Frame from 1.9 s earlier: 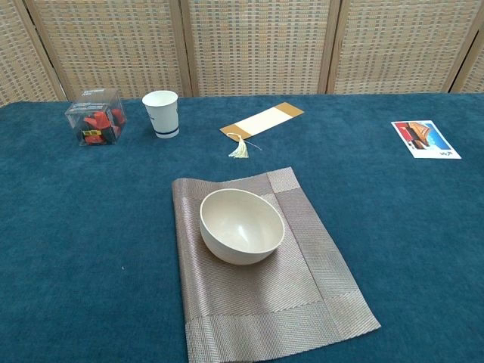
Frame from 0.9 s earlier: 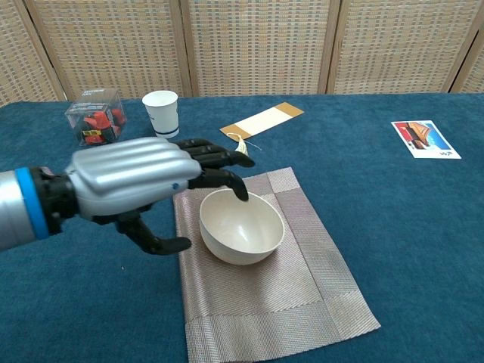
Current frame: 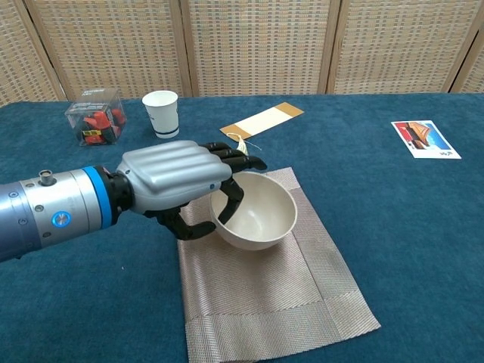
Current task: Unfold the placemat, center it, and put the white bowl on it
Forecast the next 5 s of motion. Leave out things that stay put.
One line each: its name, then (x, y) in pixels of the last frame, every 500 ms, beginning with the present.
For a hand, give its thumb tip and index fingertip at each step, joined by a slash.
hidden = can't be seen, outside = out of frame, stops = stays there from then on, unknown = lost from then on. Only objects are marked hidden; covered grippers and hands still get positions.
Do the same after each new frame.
white bowl: (253, 211) (177, 138) (107, 121) (124, 134) (131, 141) stops
taupe woven placemat: (261, 266) (261, 266) (261, 266) (261, 266) (261, 266) (261, 266) (261, 266) (261, 266) (254, 267) (245, 266) (243, 265)
left robot hand: (215, 225)/(221, 222) (146, 150)/(151, 144) (84, 133)/(87, 124) (102, 144)/(105, 136) (113, 144)/(133, 97) (181, 160)/(224, 106) (259, 234)/(310, 197) (300, 269)/(339, 248) (308, 269)/(331, 257) (308, 260)/(317, 253) (309, 252)/(313, 249)

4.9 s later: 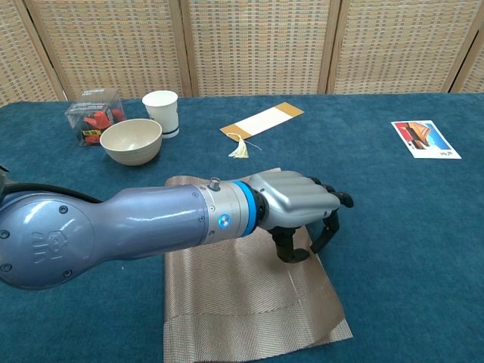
taupe woven placemat: (243, 265) (244, 262) (235, 259) (188, 249) (147, 259) (118, 267) (102, 271) stops
left robot hand: (309, 254)/(313, 251) (309, 238)/(314, 235) (217, 182)/(227, 180) (91, 173)/(110, 171) (13, 159)/(22, 144) outside outside outside outside outside outside
right robot hand: outside outside outside outside outside outside outside outside outside (461, 289)/(381, 221) (369, 346)/(274, 297)

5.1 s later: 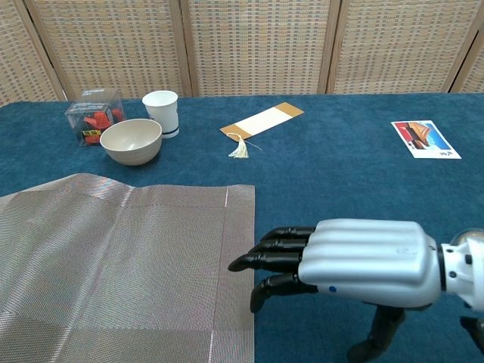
taupe woven placemat: (102, 271) (102, 271) (102, 271) (99, 270) (95, 268) (93, 268) (93, 268) (95, 269) (120, 268) (184, 270) (230, 275)
right robot hand: (349, 356)/(254, 311) (301, 361)/(216, 328) (270, 361)/(191, 337) (251, 361)/(170, 332) (235, 358)/(159, 325) (232, 357)/(181, 340) (226, 358)/(214, 356) (225, 351)/(221, 355) (268, 307)/(265, 314) (361, 268)/(359, 276) (415, 292)/(415, 305)

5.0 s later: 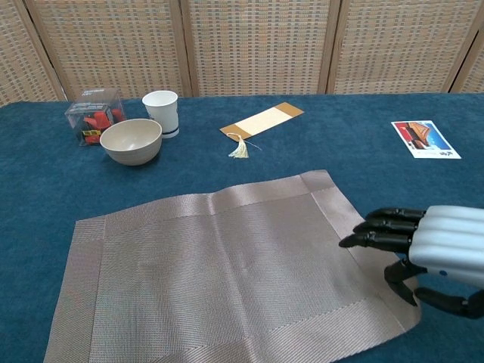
white bowl: (132, 141) (132, 141) (132, 141) (132, 141) (132, 141) (132, 141) (132, 141) (133, 142) (154, 117) (214, 149) (220, 245)
taupe woven placemat: (230, 275) (228, 282) (225, 283) stops
left robot hand: outside outside outside outside outside (36, 161)/(76, 84) (83, 166)/(103, 125) (118, 166)/(121, 153) (141, 145)/(139, 134) (188, 182)/(186, 170) (178, 271)/(178, 263)
right robot hand: (415, 292)/(415, 305) (399, 351)/(401, 361) (398, 358)/(384, 361) (420, 361)/(308, 326) (482, 246)/(379, 181) outside outside outside outside outside outside

